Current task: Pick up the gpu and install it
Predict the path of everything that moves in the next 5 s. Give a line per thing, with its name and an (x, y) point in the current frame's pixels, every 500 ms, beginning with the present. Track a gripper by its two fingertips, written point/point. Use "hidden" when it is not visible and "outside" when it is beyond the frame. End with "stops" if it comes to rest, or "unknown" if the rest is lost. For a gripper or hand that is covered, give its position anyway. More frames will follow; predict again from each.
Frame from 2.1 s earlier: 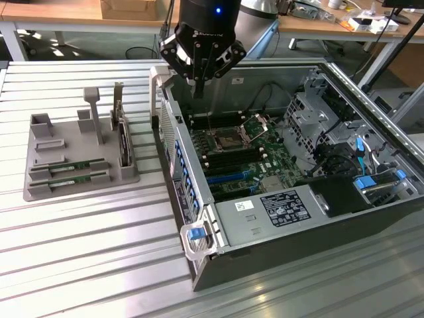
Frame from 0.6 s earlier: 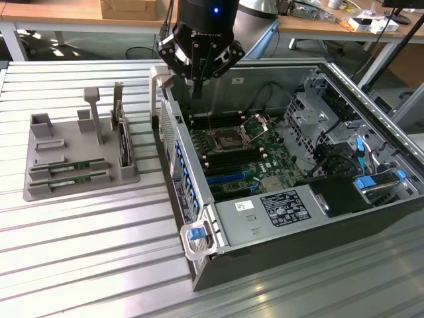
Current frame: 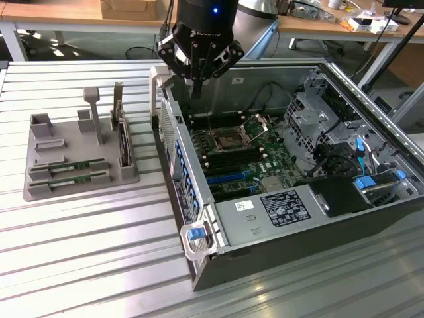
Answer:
gripper: (195, 94)/(195, 94) (195, 94)/(194, 94) (193, 94)/(193, 94) (192, 94)/(192, 94) (191, 95)/(191, 95) (191, 95)/(190, 95) (190, 95)/(189, 95) stops

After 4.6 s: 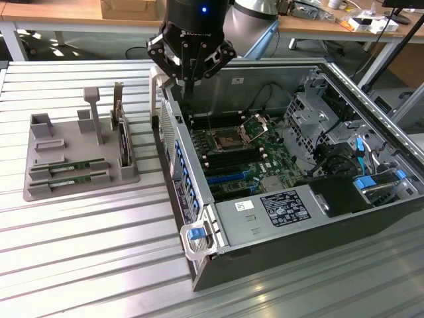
gripper: (187, 95)/(187, 95) (186, 95)/(186, 95) (184, 95)/(184, 95) (183, 95)/(182, 95) (181, 95)/(181, 95) (180, 95)/(179, 95) (179, 95)/(178, 95) (178, 95)/(177, 95) stops

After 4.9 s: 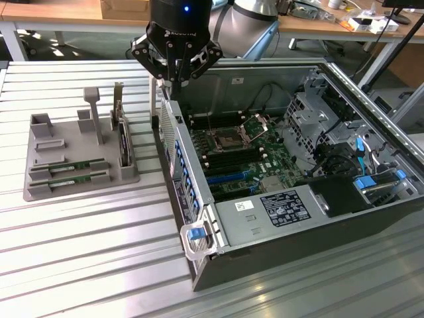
gripper: (176, 95)/(175, 95) (175, 95)/(174, 95) (174, 96)/(173, 96) (173, 96)/(172, 96) (172, 96)/(171, 96) (171, 96)/(170, 96) (169, 96)/(169, 96) (167, 96)/(167, 96) (165, 96)/(164, 96) stops

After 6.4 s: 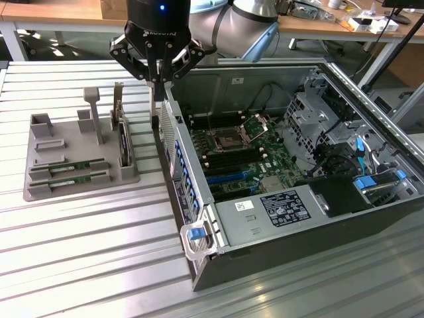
gripper: (159, 96)/(159, 96) (158, 96)/(158, 96) (157, 97)/(156, 97) (156, 97)/(155, 97) (154, 97)/(154, 97) (152, 97)/(152, 97) (150, 97)/(149, 97) (148, 97)/(147, 97) (145, 97)/(145, 97) stops

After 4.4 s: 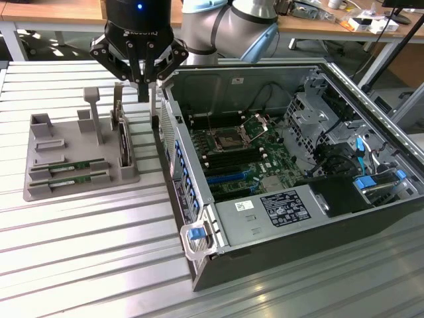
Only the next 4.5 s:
gripper: (144, 97)/(144, 97) (143, 97)/(142, 97) (141, 97)/(141, 97) (140, 98)/(140, 98) (139, 98)/(139, 98) (137, 98)/(137, 98) (135, 98)/(135, 98) (128, 98)/(128, 98) (126, 98)/(126, 98) (125, 98)/(124, 98)

